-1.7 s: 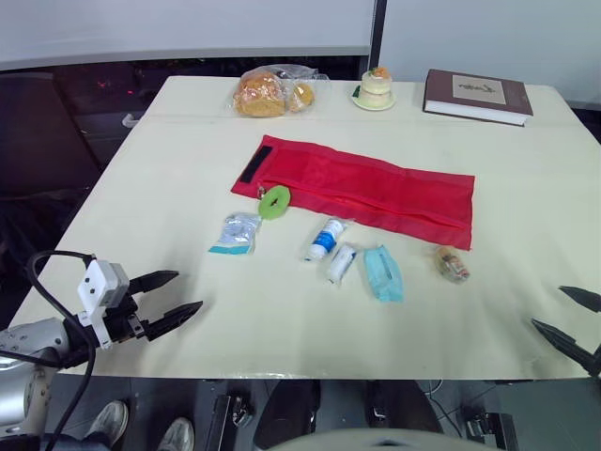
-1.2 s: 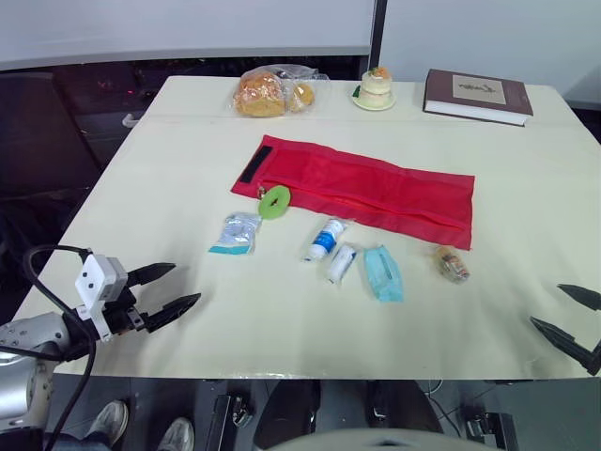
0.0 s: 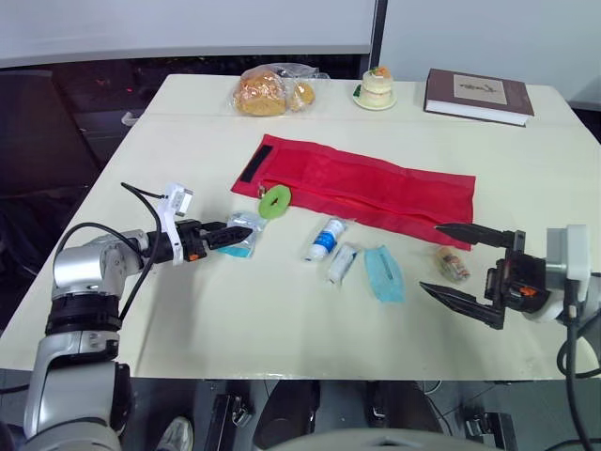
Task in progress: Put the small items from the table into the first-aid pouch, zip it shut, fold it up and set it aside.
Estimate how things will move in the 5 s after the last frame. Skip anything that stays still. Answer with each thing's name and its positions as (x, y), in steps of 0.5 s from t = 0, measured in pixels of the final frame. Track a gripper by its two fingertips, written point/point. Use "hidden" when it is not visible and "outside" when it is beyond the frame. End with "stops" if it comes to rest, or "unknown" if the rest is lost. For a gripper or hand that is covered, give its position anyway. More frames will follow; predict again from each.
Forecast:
clear packet with teal strip: (240, 235) (261, 221) (289, 207) (328, 192) (360, 181) (364, 184) (375, 188) (388, 195) (392, 195) stops
left gripper: (228, 225)/(253, 231) (249, 213)/(261, 216) (276, 199)/(282, 201) (314, 183)/(319, 186) (344, 170)/(350, 173) (343, 171)/(350, 174) (314, 163)/(327, 169) (265, 152)/(287, 172) (261, 157)/(272, 188) (268, 155)/(273, 189) (268, 165)/(271, 191)
right gripper: (435, 226)/(419, 283) (428, 216)/(407, 263) (415, 205)/(390, 241) (394, 195)/(367, 214) (375, 186)/(351, 191) (366, 188)/(359, 189) (375, 193)/(370, 194) (388, 199)/(383, 201) (392, 198)/(387, 199) (394, 198)/(389, 199) (396, 201)/(391, 202)

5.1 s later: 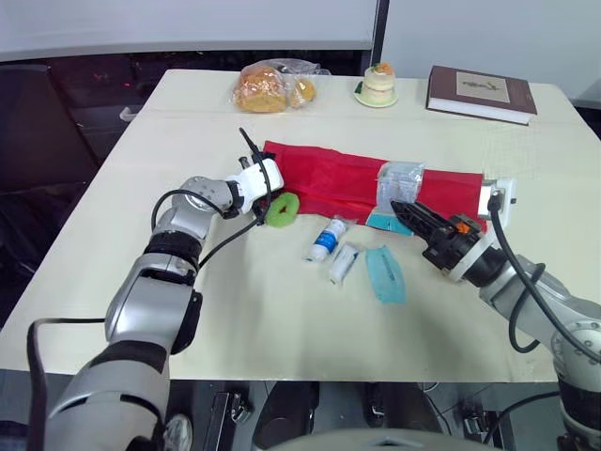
red first-aid pouch: (363, 190) (406, 206) (429, 210) (427, 207) (424, 203) (424, 204) (423, 205) (421, 206) (421, 207) (416, 203) (408, 203)
clear packet with teal strip: (396, 197) (372, 212) (347, 228) (347, 230) (348, 228) (350, 207) (347, 207) (343, 207) (340, 208) (333, 205) (325, 200)
white roll with blue band: (328, 240) (335, 248) (336, 263) (333, 262) (333, 260) (330, 266) stops
small wrapped gauze roll: (342, 264) (341, 268) (349, 280) (347, 282) (346, 283) (344, 288) stops
left gripper: (278, 182)/(281, 193) (316, 202)/(320, 207) (335, 206)/(339, 210) (342, 201)/(346, 206) (344, 207)/(347, 210) (346, 211)/(349, 215) (342, 212)/(346, 216) (339, 212)/(343, 216) (338, 213)/(342, 218) (338, 213)/(342, 218) (325, 208)/(329, 212)
right gripper: (395, 201)/(390, 202) (373, 216)/(367, 217) (348, 228)/(343, 231) (348, 229)/(343, 232) (350, 224)/(345, 226) (357, 206)/(350, 210) (358, 214)/(351, 217) (358, 221)/(352, 224) (348, 217)/(342, 220) (348, 210)/(342, 214) (393, 216)/(387, 219)

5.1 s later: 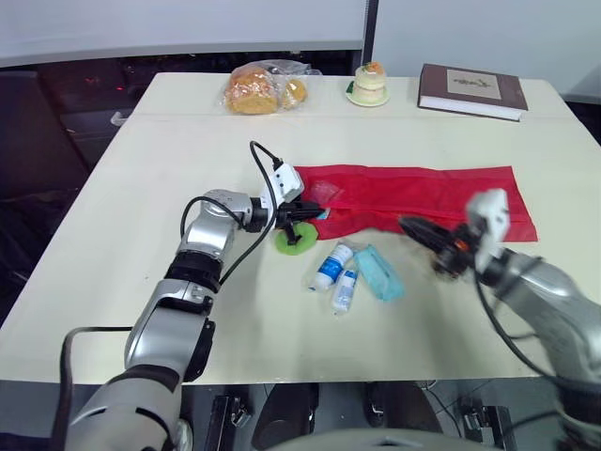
red first-aid pouch: (406, 203) (378, 205) (349, 207) (333, 209) (335, 210) (335, 209) (334, 209) (331, 204) (325, 203) stops
clear packet with teal strip: (323, 199) (293, 201) (263, 202) (246, 203) (248, 204) hidden hidden hidden (240, 199) stops
white roll with blue band: (331, 267) (329, 267) (328, 268) (328, 268) (329, 268) (329, 268) (329, 268) (329, 268) (326, 268) (316, 262) (318, 266)
small wrapped gauze roll: (345, 289) (345, 289) (345, 289) (345, 289) (345, 289) (345, 289) (345, 289) (345, 289) (341, 290) (333, 279) (337, 286)
left gripper: (322, 207)/(326, 210) (287, 207)/(296, 217) (253, 207)/(265, 223) (256, 200)/(269, 225) (308, 186)/(315, 221) (319, 197)/(325, 223) (327, 209)/(331, 216) (324, 205)/(328, 209) stops
right gripper: (404, 218)/(398, 221) (446, 217)/(434, 237) (489, 217)/(469, 253) (506, 212)/(479, 259) (488, 204)/(457, 249) (482, 208)/(448, 252) (457, 219)/(431, 270) (382, 216)/(372, 267) (338, 226)/(340, 271) (324, 246)/(327, 259) (334, 238)/(335, 241)

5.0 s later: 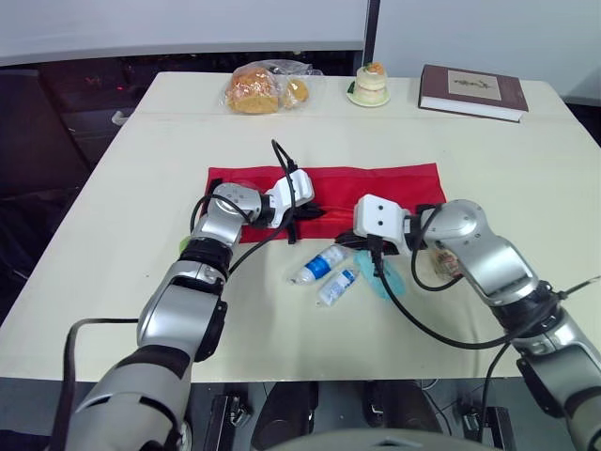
red first-aid pouch: (325, 203) (327, 204) (327, 204) (328, 204) (328, 204) (330, 205) (333, 205) (339, 205) (352, 206) (365, 208) (368, 210)
white roll with blue band: (318, 266) (318, 266) (314, 262) (315, 246) (384, 236) (511, 263) (509, 281) (486, 282) (430, 255) (375, 229) (368, 219)
small wrapped gauze roll: (337, 286) (332, 284) (328, 279) stops
left gripper: (322, 209)/(326, 212) (324, 210)/(328, 213) (325, 210)/(328, 213) (325, 210)/(329, 213) (325, 210)/(329, 214) (325, 211)/(329, 214) (327, 212)/(331, 215) (335, 211)/(339, 215) (351, 208)/(354, 212) (366, 205)/(370, 209) (369, 204)/(373, 207)
right gripper: (334, 238)/(335, 241) (346, 217)/(343, 260) (330, 238)/(330, 258) (327, 237)/(328, 244) (399, 234)/(397, 241) (525, 271)/(517, 278) (525, 286)/(504, 298) (502, 285)/(477, 298) (444, 259)/(427, 269) (386, 233)/(377, 240) (369, 220)/(361, 228)

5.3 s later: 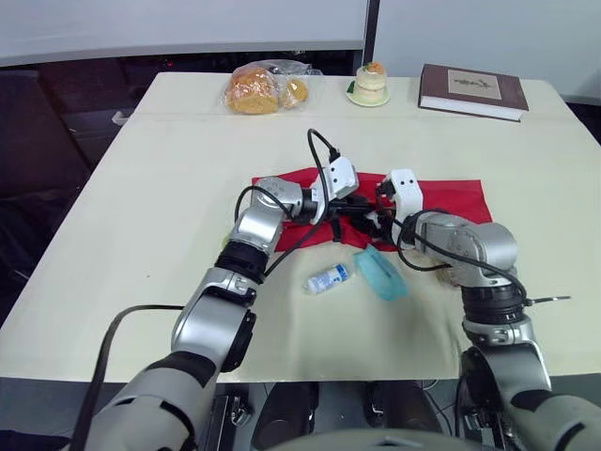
red first-aid pouch: (369, 211) (370, 213) (370, 214) (369, 214) (365, 213) (353, 210) (342, 208) (341, 208) (340, 208) (342, 208) (353, 209)
white roll with blue band: (364, 212) (367, 215) (365, 212) (359, 206) (354, 203) (341, 198) (332, 195) (331, 195) (330, 195) (332, 195) (346, 197)
small wrapped gauze roll: (327, 277) (327, 277) (327, 277) (327, 277) (327, 277) (327, 277) (327, 277) (326, 279) (324, 283) (322, 264) (357, 245)
left gripper: (371, 203)/(375, 207) (372, 208)/(375, 211) (372, 210)/(375, 214) (370, 210)/(374, 214) (363, 209)/(367, 213) (347, 208)/(351, 211) (335, 208)/(339, 212) (334, 209)/(338, 212) (333, 209)/(337, 212) (334, 209)/(338, 212) (350, 211)/(354, 214)
right gripper: (359, 212)/(351, 222) (380, 223)/(374, 230) (383, 223)/(378, 227) (369, 213)/(365, 217) (409, 216)/(397, 237) (496, 212)/(476, 261) (473, 216)/(466, 272) (361, 244)/(366, 287) (335, 275)/(339, 286) (335, 254)/(337, 262) (369, 244)/(367, 251)

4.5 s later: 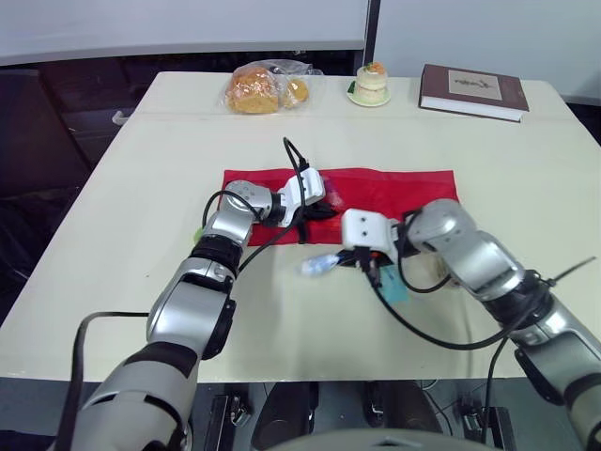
red first-aid pouch: (342, 208) (353, 209) (362, 211) (361, 211) (360, 211) (359, 212) (359, 212) (361, 212) (361, 213) (360, 213) (356, 212)
white roll with blue band: (332, 195) (346, 197) (358, 198) (359, 199) (360, 200) (360, 201) (357, 200) (358, 200) (359, 200) (358, 200) (354, 197)
small wrapped gauze roll: (322, 264) (357, 245) (384, 230) (382, 229) (380, 228) (378, 228) (378, 231) (384, 226) (378, 218) (372, 221) (371, 208)
left gripper: (334, 209)/(338, 212) (350, 211)/(354, 214) (363, 212)/(366, 216) (363, 213)/(367, 217) (364, 214)/(368, 218) (364, 214)/(368, 218) (363, 214)/(366, 218) (365, 215)/(368, 219) (365, 216)/(369, 220) (364, 216)/(367, 220) (360, 216)/(363, 220)
right gripper: (335, 254)/(337, 262) (369, 244)/(367, 251) (394, 235)/(389, 242) (388, 229)/(382, 238) (382, 224)/(375, 234) (380, 224)/(372, 234) (383, 233)/(375, 241) (389, 227)/(381, 237) (382, 219)/(375, 229) (373, 225)/(366, 233) (367, 214)/(362, 220)

